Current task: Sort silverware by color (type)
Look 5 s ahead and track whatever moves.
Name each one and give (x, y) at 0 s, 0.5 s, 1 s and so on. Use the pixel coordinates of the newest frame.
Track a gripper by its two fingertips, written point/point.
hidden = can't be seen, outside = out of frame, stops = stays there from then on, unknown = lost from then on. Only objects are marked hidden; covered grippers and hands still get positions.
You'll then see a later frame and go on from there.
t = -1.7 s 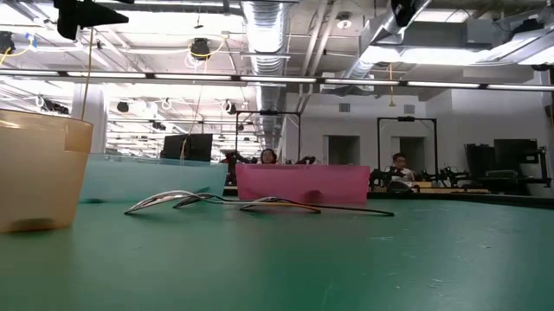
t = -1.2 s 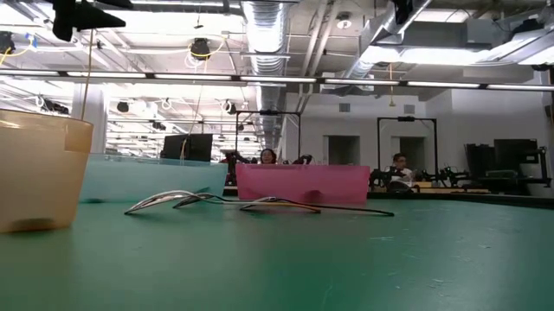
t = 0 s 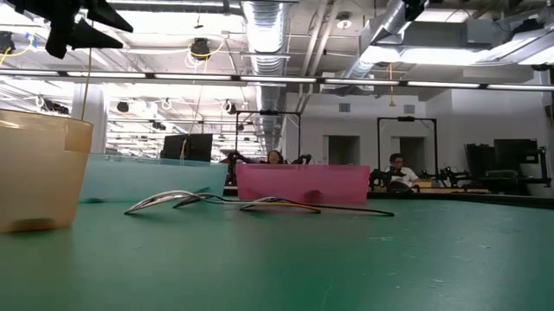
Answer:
robot's left gripper: (123, 46)/(133, 32) (123, 46)/(133, 32) (123, 46)/(132, 32) (122, 49)/(132, 36) (122, 62)/(131, 48) (126, 64)/(131, 47) (141, 45)/(139, 22) (144, 51)/(141, 28) (145, 65)/(145, 43) (146, 70)/(147, 49) (146, 74)/(148, 55)
robot's right gripper: outside outside outside outside outside outside (328, 4)/(325, 13) outside outside outside outside

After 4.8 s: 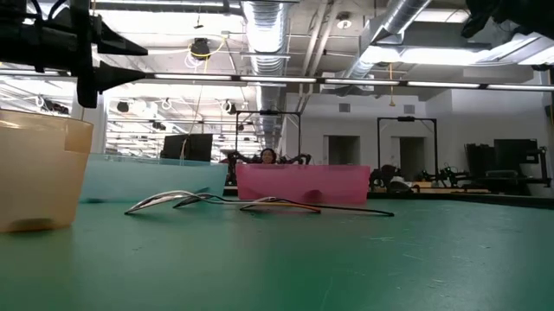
robot's left gripper: (146, 74)/(148, 54) (146, 76)/(148, 57) (146, 77)/(148, 57) (149, 92)/(152, 73) (152, 60)/(147, 35) (151, 54)/(143, 28) (149, 46)/(140, 18) (147, 39)/(138, 10) (138, 11)/outside (138, 42)/(133, 14) (137, 60)/(135, 34)
robot's right gripper: outside outside outside outside outside/(402, 7) (379, 11)/(375, 21) (352, 27)/(350, 36) (336, 30)/(335, 38) outside (325, 17)/(325, 25) (308, 75)/(309, 82)

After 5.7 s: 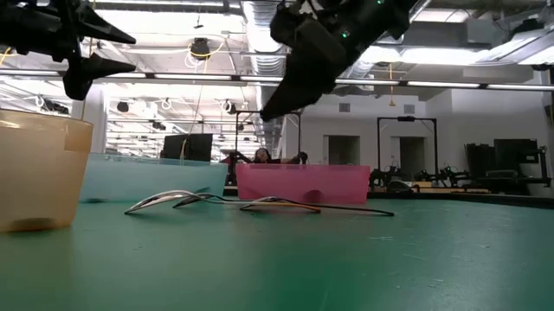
orange-handled spoon: (220, 203) (220, 203) (220, 203) (220, 203) (217, 203) (227, 201) (239, 171) (234, 117) (224, 89) (211, 83) (188, 94)
robot's left gripper: (135, 69)/(136, 45) (135, 76)/(137, 54) (135, 79)/(138, 57) (135, 79)/(138, 57) (135, 79)/(138, 58) (135, 80)/(138, 58) (135, 80)/(139, 59) (135, 33)/(134, 9) outside outside outside
robot's right gripper: (260, 116)/(261, 118) (223, 140)/(224, 142) (223, 159)/(223, 160) (228, 166)/(230, 168) (227, 219)/(229, 217) (233, 221)/(234, 221) (227, 168)/(228, 168) (228, 128)/(228, 128) (208, 87)/(208, 87) (208, 80)/(208, 81) (183, 91)/(184, 91)

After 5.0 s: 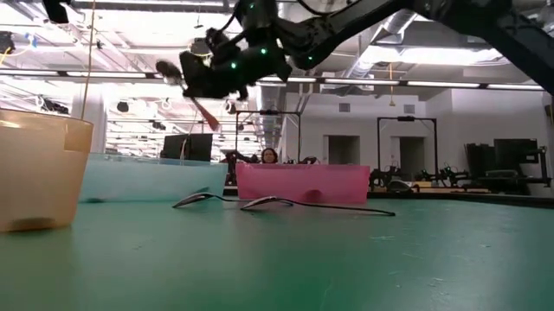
orange-handled spoon: (188, 94) (154, 116) (156, 141) (156, 148) hidden hidden hidden hidden hidden hidden hidden
robot's left gripper: outside outside outside outside outside outside (104, 8)/outside (121, 32)/(126, 14) (131, 38)/(133, 18) (135, 20)/outside (138, 27)/(135, 3)
robot's right gripper: (183, 91)/(184, 91) (149, 111)/(149, 112) (148, 138)/(149, 138) (150, 146)/(151, 146) (150, 147)/(154, 147) (150, 147)/(154, 148) (167, 95)/(171, 97) (245, 88)/(247, 90) (308, 123)/(306, 124) (199, 129)/(199, 129) (241, 167)/(241, 167)

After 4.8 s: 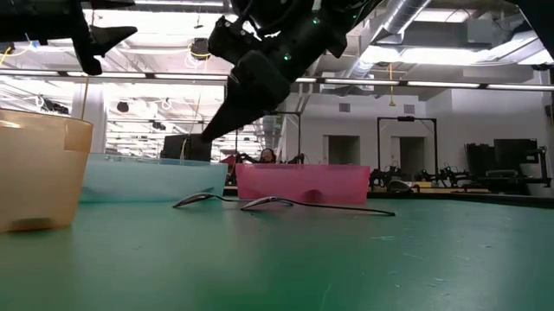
black-handled spoon: (316, 206) (316, 206) (315, 206) (314, 205) (315, 205) (296, 181) (272, 149) (279, 128) (287, 120) (297, 162) hidden
robot's left gripper: (138, 28)/(135, 4) (138, 28)/(135, 4) (140, 35)/(139, 12) (141, 38)/(140, 15) (142, 39)/(140, 16) (141, 40)/(140, 17) (142, 41)/(140, 17) (142, 42)/(141, 18) (142, 46)/(142, 24) stops
robot's right gripper: (203, 138)/(204, 138) (312, 194)/(312, 193) (318, 210)/(319, 209) (311, 223)/(315, 220) (311, 221)/(311, 221) (297, 204)/(297, 204) (268, 151)/(268, 151) (261, 106)/(261, 106) (292, 123)/(292, 123) (296, 167)/(296, 167) (293, 179)/(295, 178)

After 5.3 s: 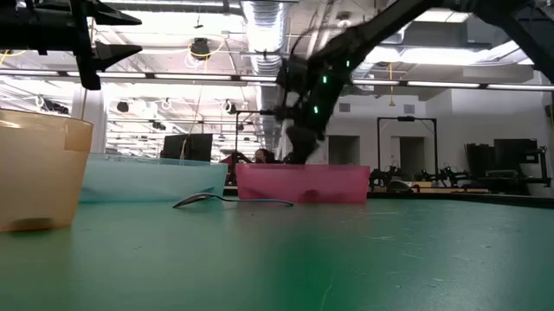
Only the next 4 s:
blue-handled spoon: (231, 200) (231, 200) (231, 200) (231, 200) (226, 200) (222, 200) (223, 197) (230, 161) (209, 60)
robot's right gripper: (290, 170)/(293, 169) (256, 84)/(257, 90) (208, 129)/(208, 133) (217, 179)/(217, 180) (216, 208)/(215, 208) (219, 228)/(222, 227) (219, 227)/(220, 227) (214, 182)/(215, 182) (185, 41)/(186, 41)

